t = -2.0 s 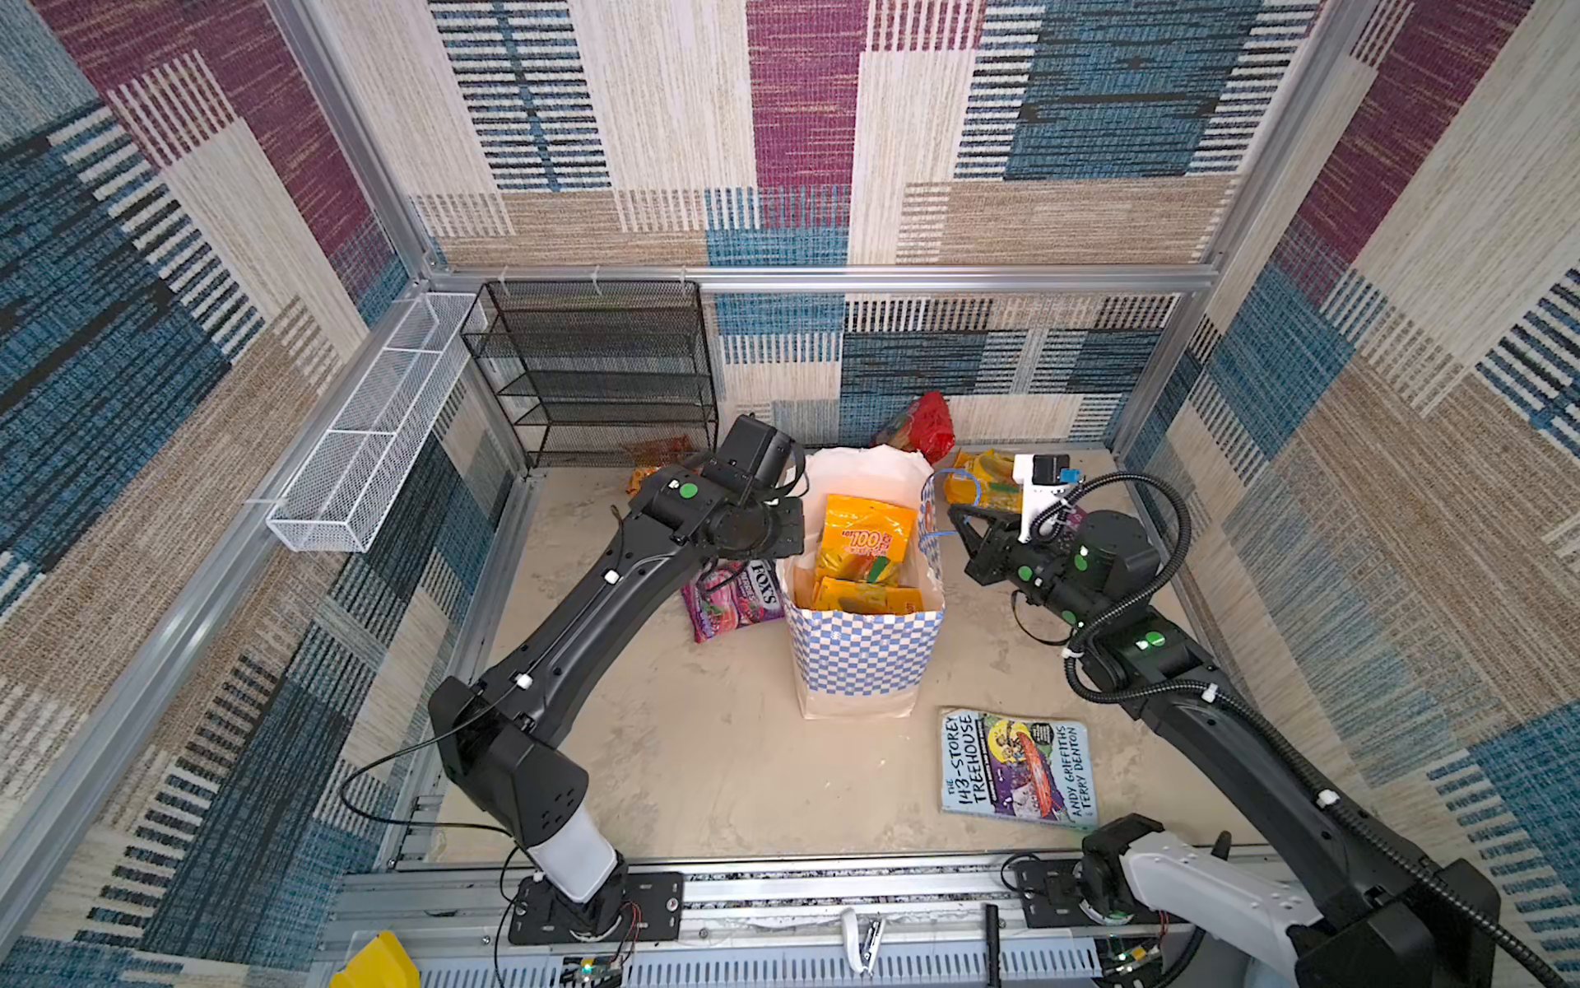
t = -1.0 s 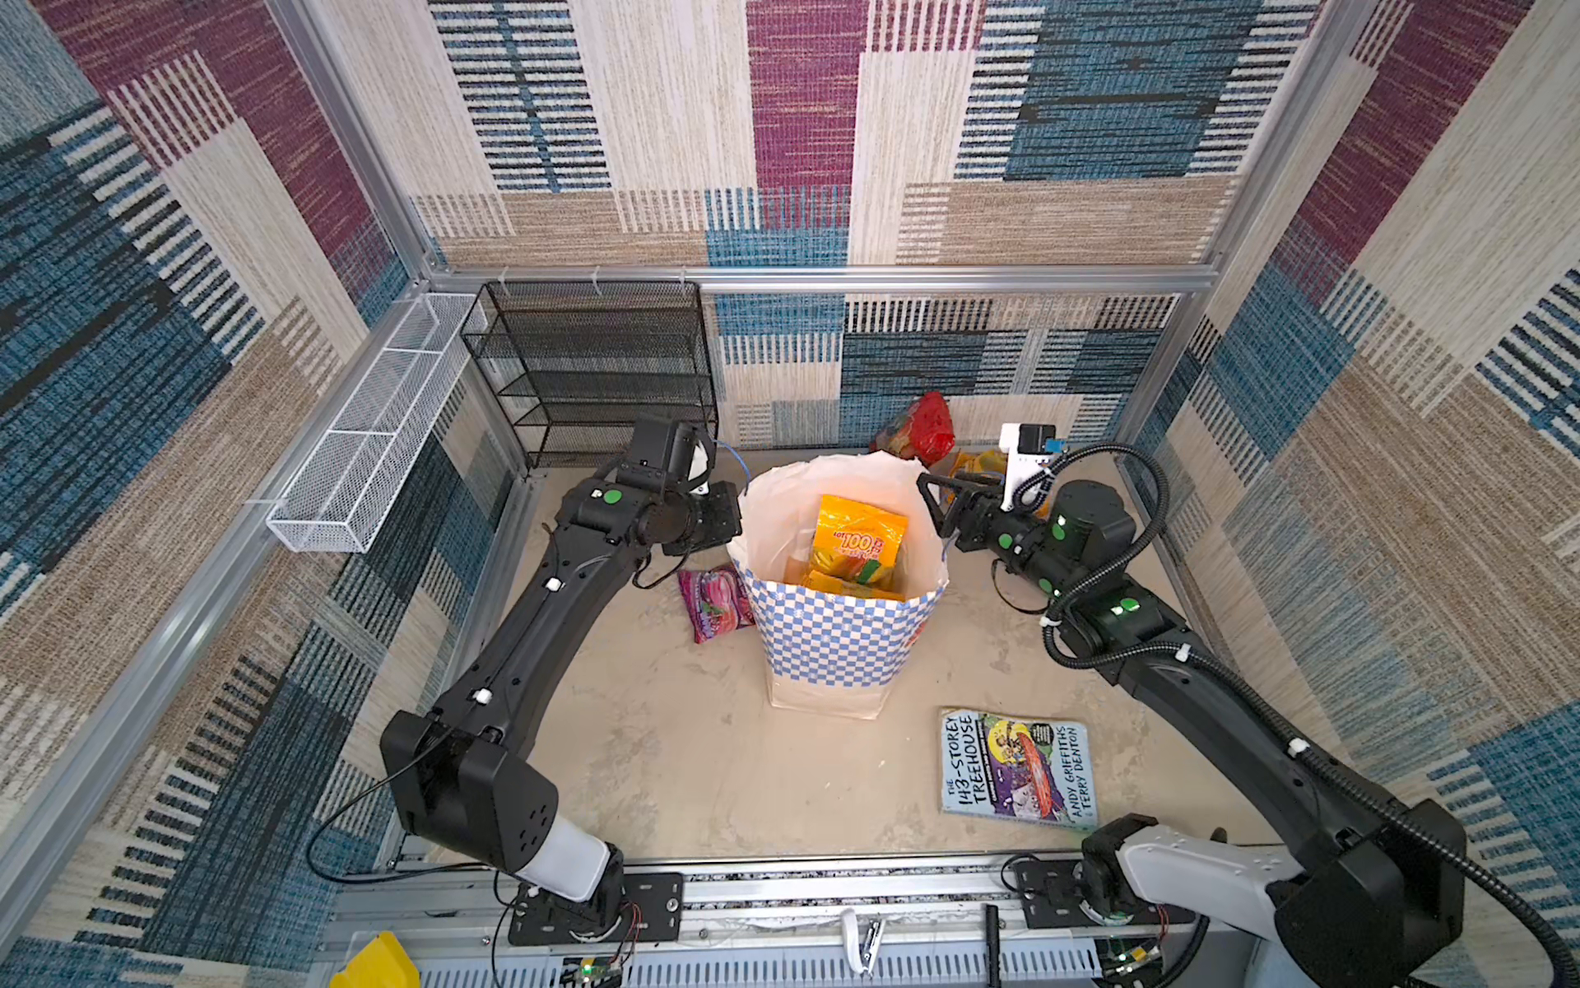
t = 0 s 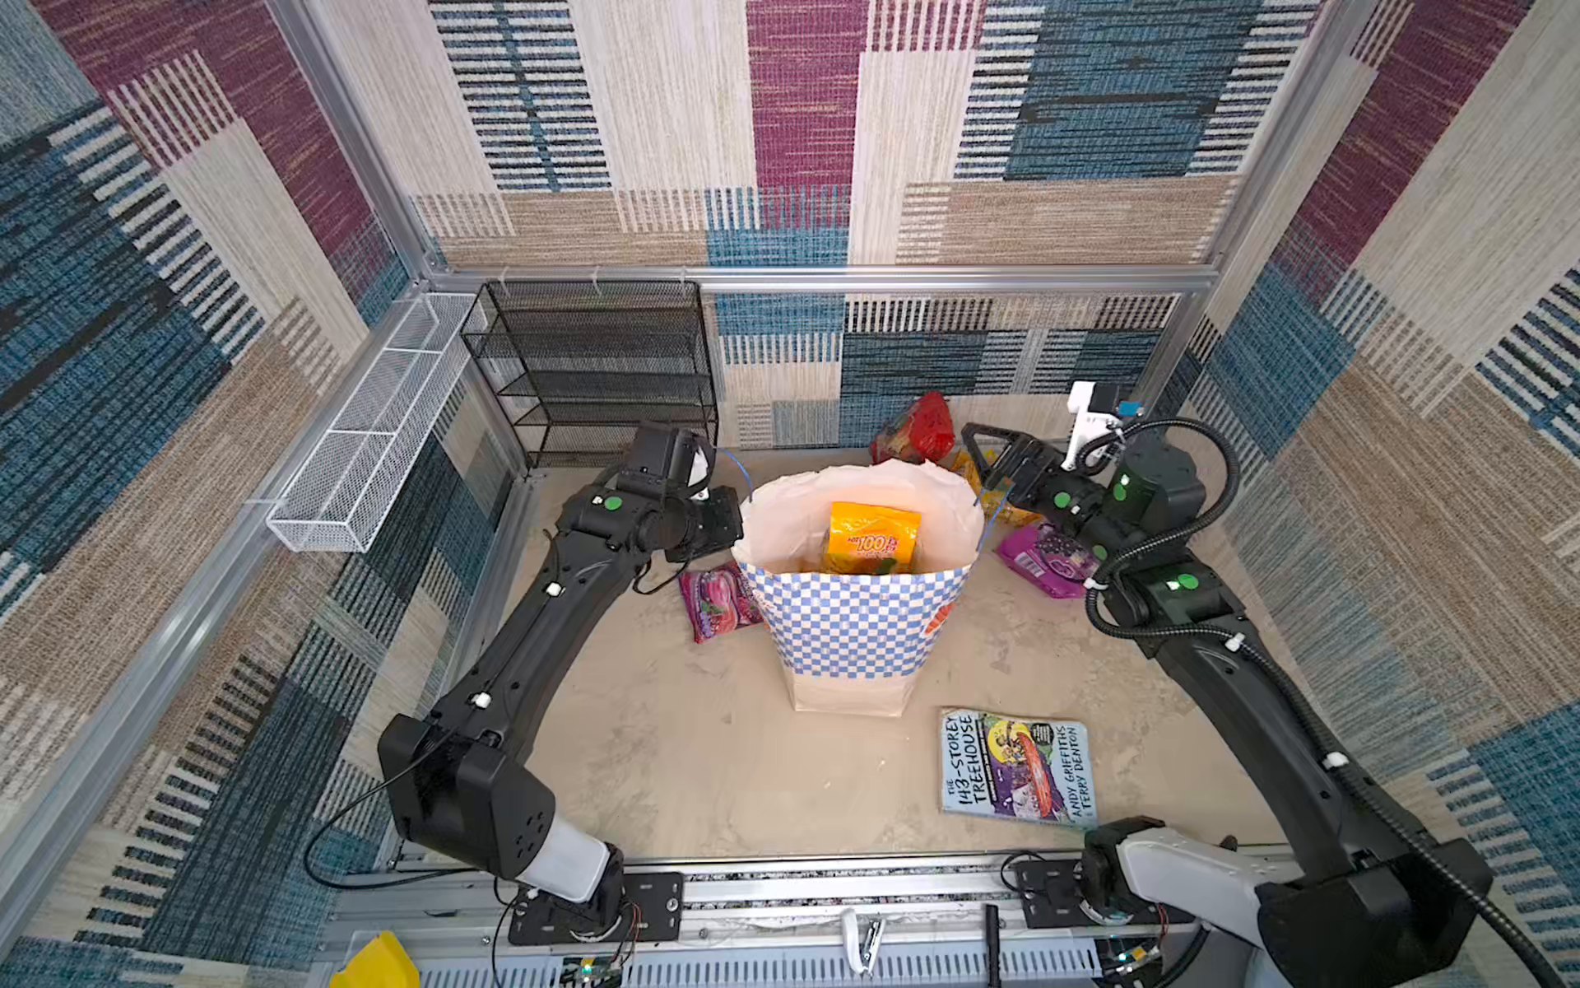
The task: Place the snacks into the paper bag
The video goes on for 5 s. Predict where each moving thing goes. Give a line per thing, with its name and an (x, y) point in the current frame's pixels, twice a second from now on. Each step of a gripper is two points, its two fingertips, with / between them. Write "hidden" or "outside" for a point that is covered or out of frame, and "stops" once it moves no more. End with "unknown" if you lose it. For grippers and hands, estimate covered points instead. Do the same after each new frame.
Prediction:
yellow snack bag: (992, 484) (992, 484) (992, 484) (992, 484) (992, 484) (992, 484) (992, 484) (988, 484) (977, 487) (979, 481) (960, 434)
robot's right gripper: (966, 429)/(1005, 445) (935, 475)/(961, 493) (931, 482)/(960, 497) (933, 497)/(970, 515) (997, 459)/(1034, 487) (1063, 419)/(1097, 461) (1058, 431)/(1085, 470) (1021, 447)/(1058, 475) (981, 485)/(1009, 499) (999, 486)/(1002, 488) (1037, 424)/(1042, 429)

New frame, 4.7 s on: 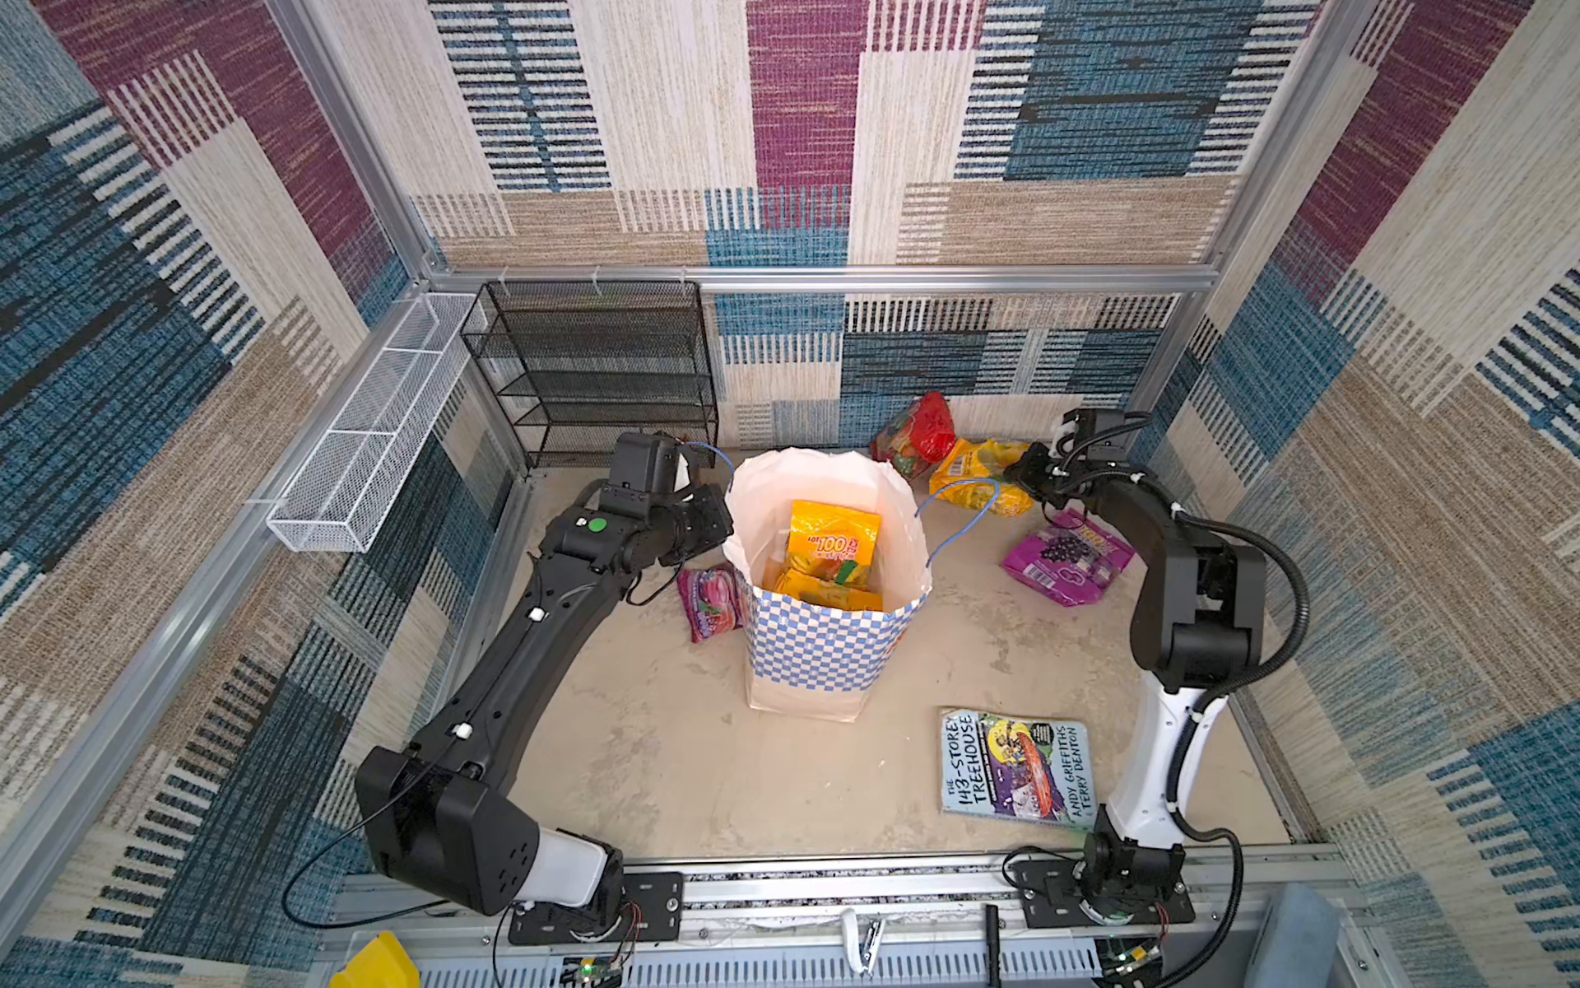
yellow snack bag: (983, 477) (946, 406) (848, 440) (824, 511) (808, 545) (809, 563) (820, 571) stops
robot's right gripper: (1008, 468)/(1012, 472) (1027, 397)/(1032, 401) (869, 436)/(877, 434) (848, 493)/(856, 489) (841, 547)/(849, 541) (816, 578)/(832, 567) (818, 523)/(879, 491) (954, 437)/(1031, 443) (1092, 449)/(1152, 487) (1114, 536)/(1146, 588) (1116, 545)/(1144, 590)

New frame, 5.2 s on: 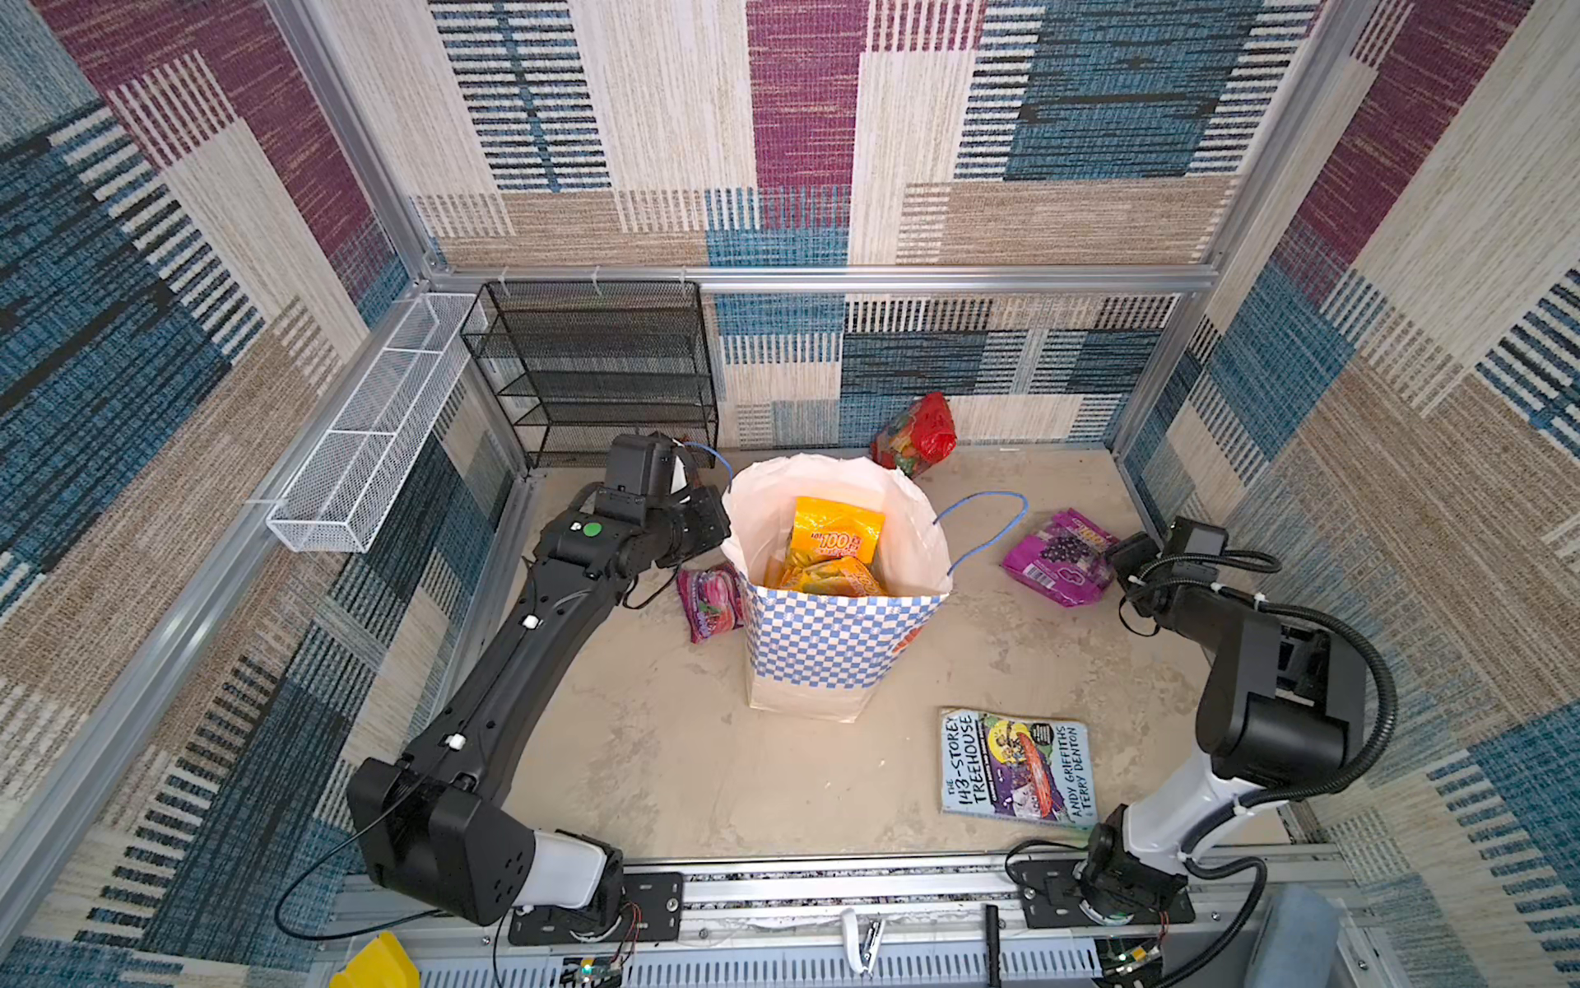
purple grape candy bag: (1066, 558) (1066, 558) (1059, 561) (1074, 536) (1081, 499) (1017, 454) (957, 414) (914, 419) (866, 504) (821, 542) (817, 536)
robot's right gripper: (1115, 546)/(1136, 580) (1113, 550)/(1126, 571) (1101, 557)/(1102, 559) (1103, 516)/(1103, 517) (1112, 453)/(1113, 454) (1084, 358)/(1085, 359) (973, 367)/(975, 367) (927, 355)/(928, 355) (862, 456)/(863, 457) (813, 506)/(814, 507) (829, 488)/(830, 489)

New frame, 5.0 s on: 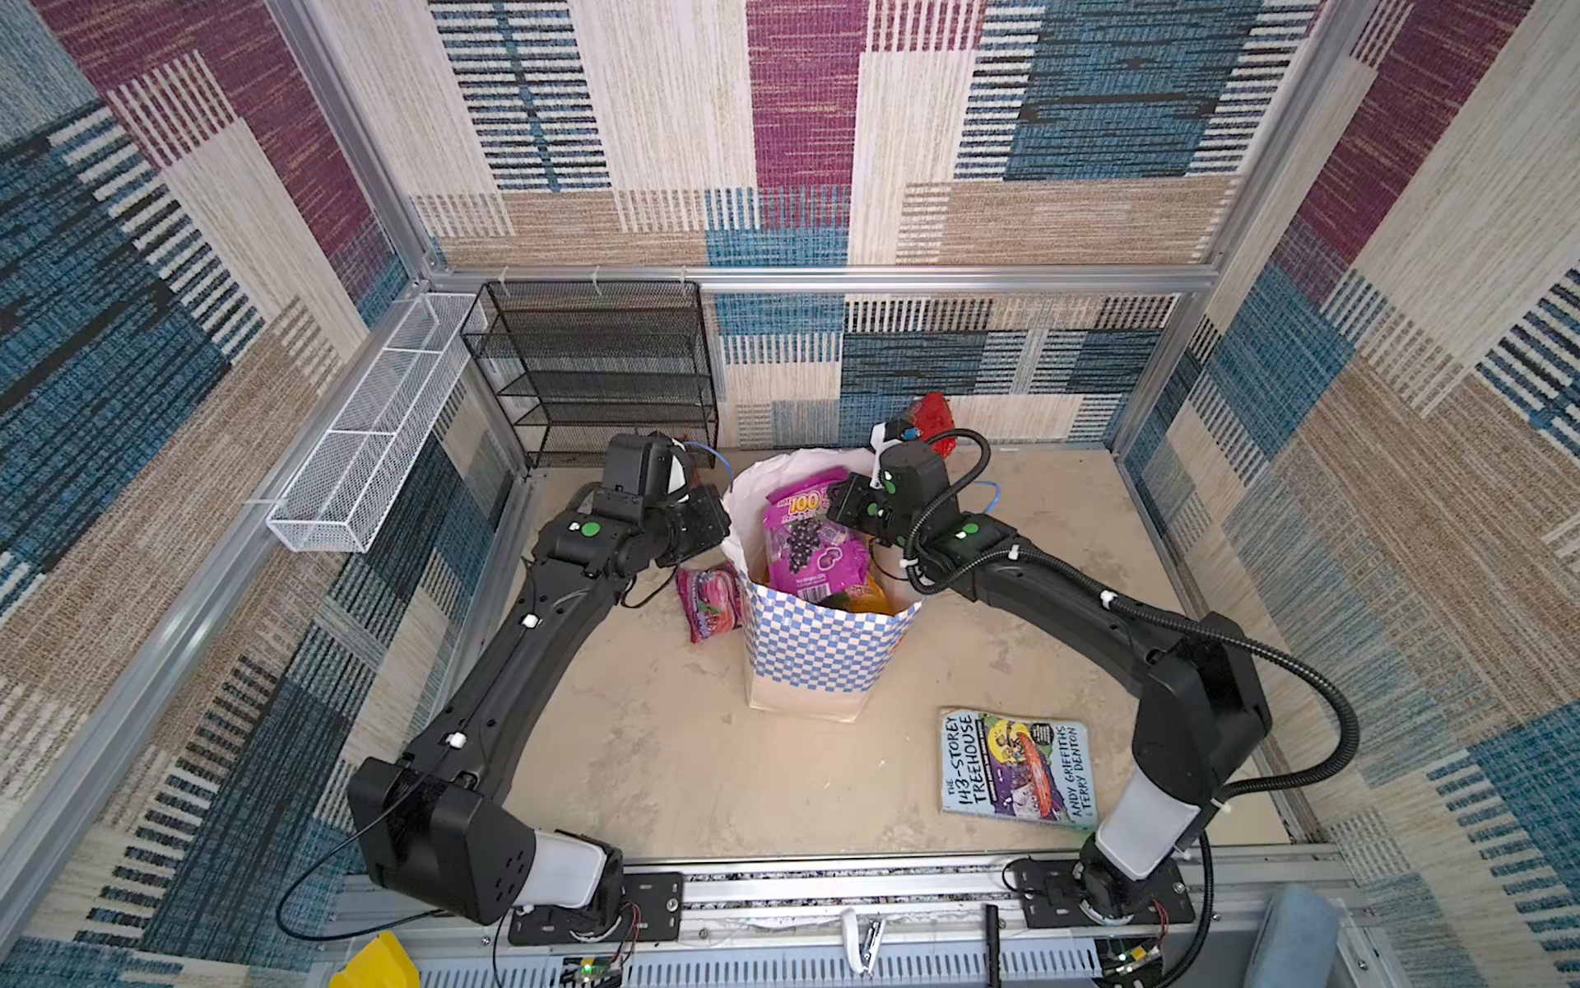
robot's left gripper: (726, 519)/(728, 518) (724, 521)/(726, 520) (722, 521)/(727, 519) (702, 516)/(733, 500) (677, 495)/(707, 483) (697, 466)/(698, 465) (728, 421)/(730, 420) (724, 466)/(726, 466) (703, 492)/(704, 491) stops
robot's right gripper: (829, 488)/(830, 489) (822, 482)/(856, 497) (880, 362)/(941, 376) (961, 462)/(1032, 476) (966, 485)/(1012, 494) (939, 480)/(941, 480) (903, 414)/(905, 414) (892, 447)/(893, 447) (878, 449)/(896, 447) (933, 391)/(994, 395) (967, 394)/(1028, 402)

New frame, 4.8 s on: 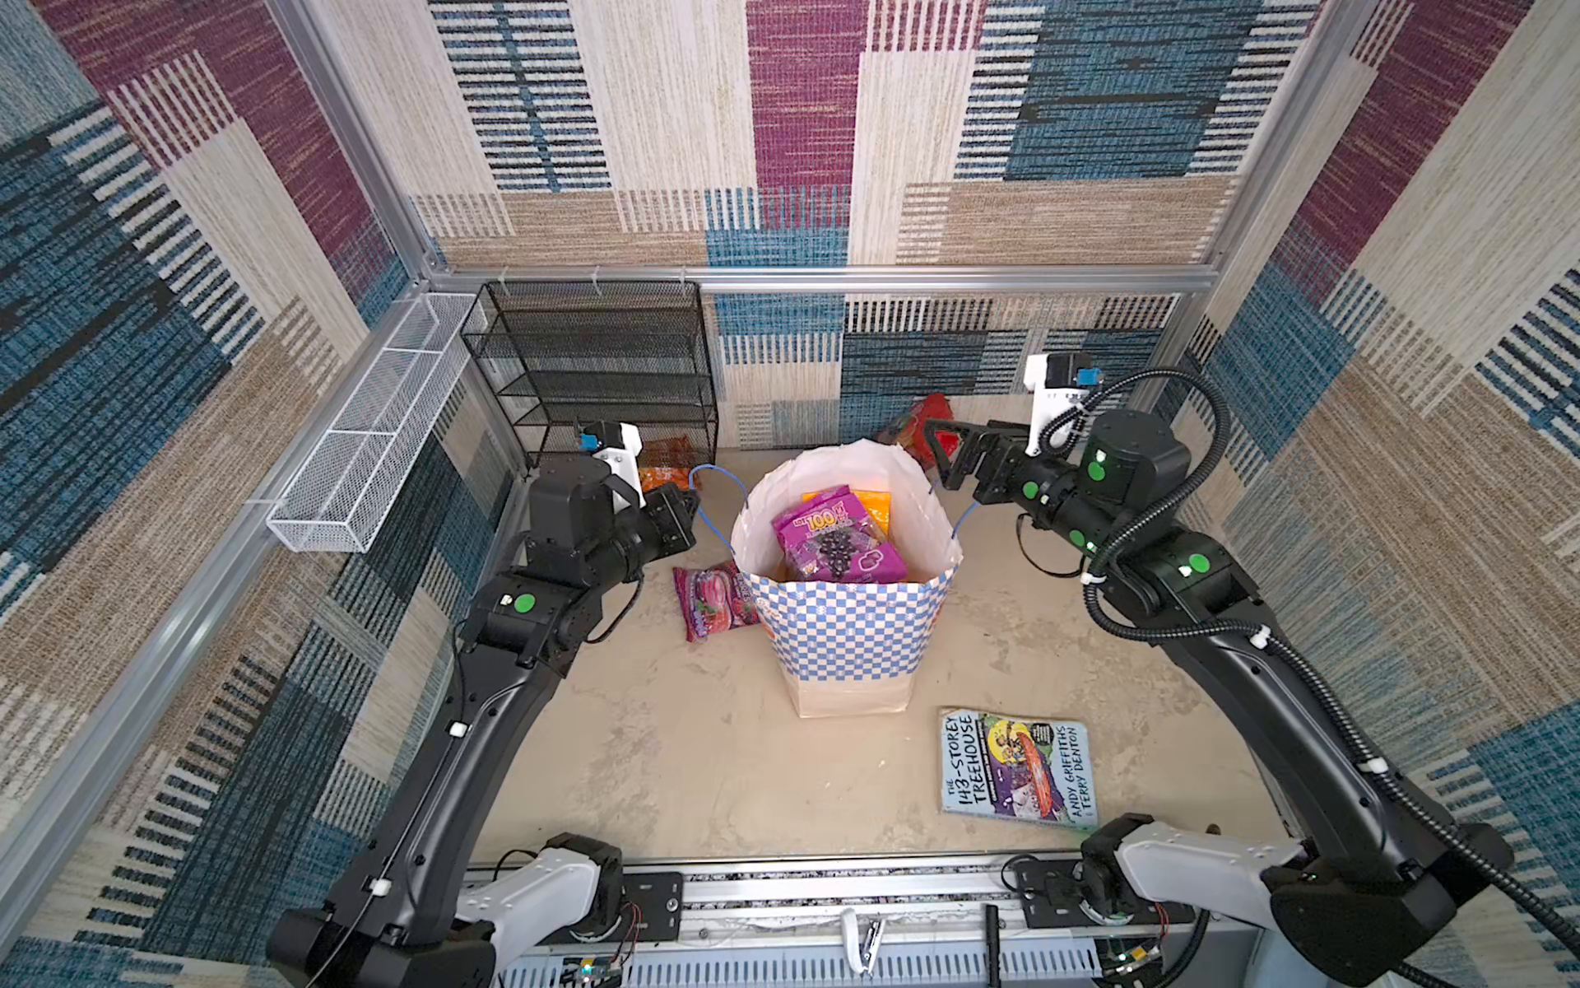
red snack bag: (916, 435) (919, 435) (921, 435) (921, 435) (921, 435) (921, 434) (931, 423) (958, 400) (984, 377) (976, 383) (917, 432)
robot's right gripper: (929, 423)/(988, 425) (1046, 369)/(1101, 396) (999, 432)/(1013, 469) (959, 418)/(957, 450) (955, 412)/(950, 440) (955, 410)/(950, 434) (947, 421)/(946, 426) (947, 413)/(946, 414) (983, 351)/(983, 352) (1027, 285)/(1027, 286) (926, 315)/(926, 316)

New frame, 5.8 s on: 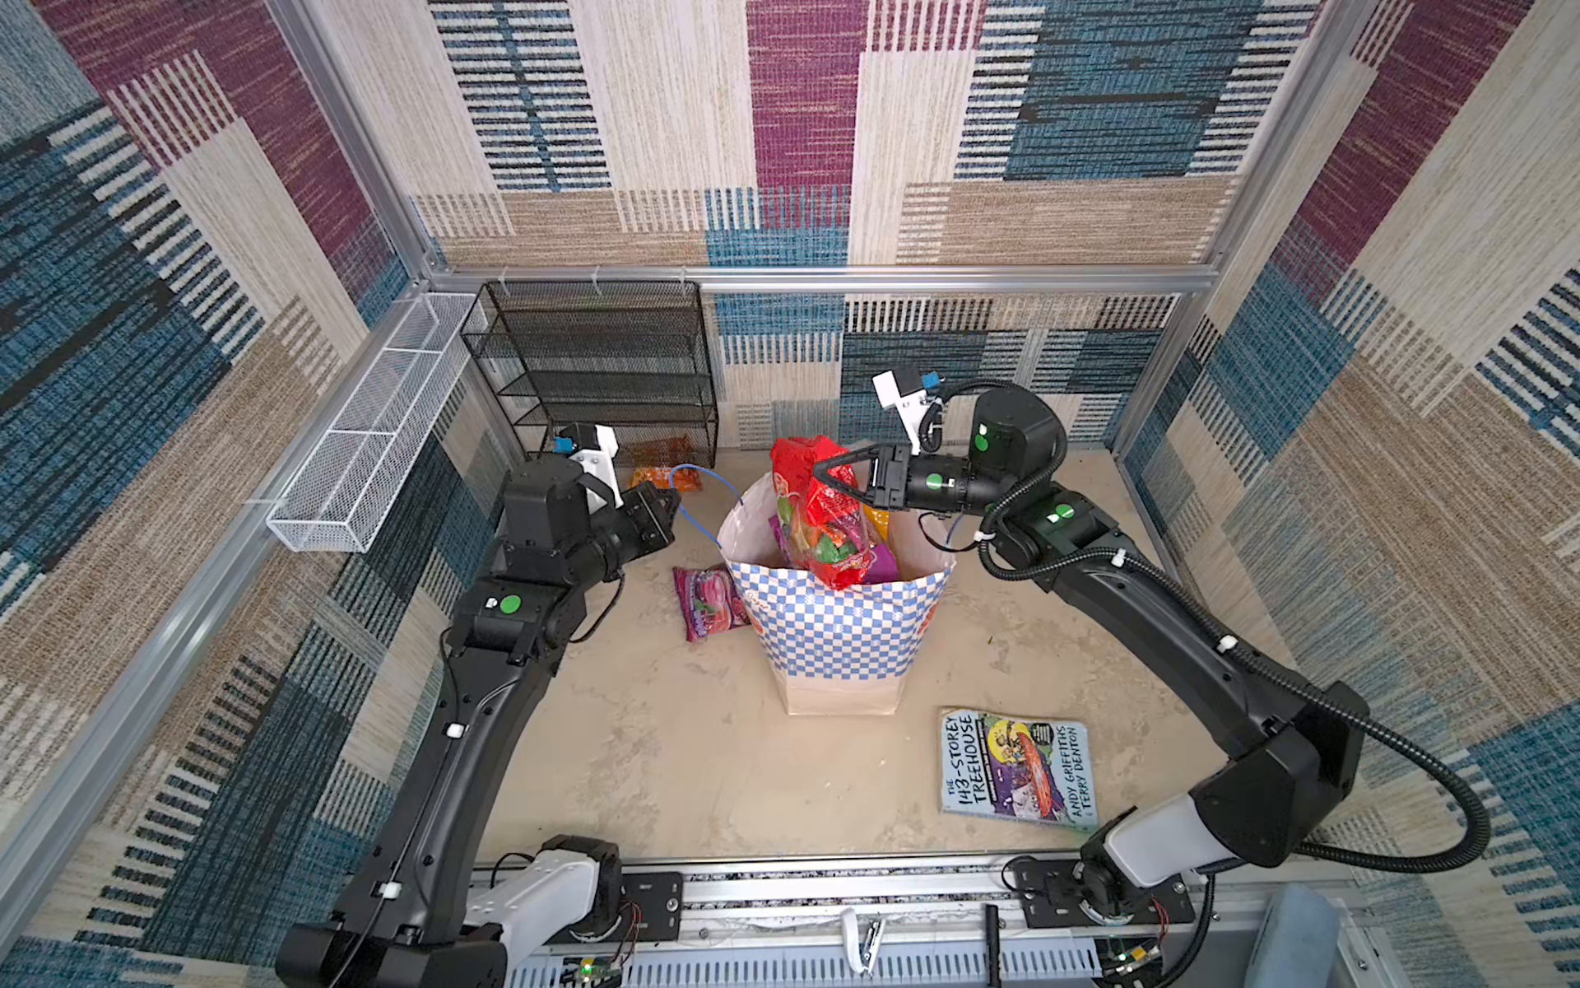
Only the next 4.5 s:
red snack bag: (822, 511) (817, 522) (811, 532) (812, 539) (827, 535) (828, 535) (803, 538) (796, 538) stops
robot's right gripper: (816, 468)/(817, 468) (809, 491)/(809, 491) (811, 531)/(811, 531) (839, 538)/(840, 538) (871, 533)/(873, 533) (876, 522)/(888, 524) (844, 493)/(867, 492) (815, 521)/(840, 518) (798, 518)/(826, 515) (801, 519)/(803, 519)

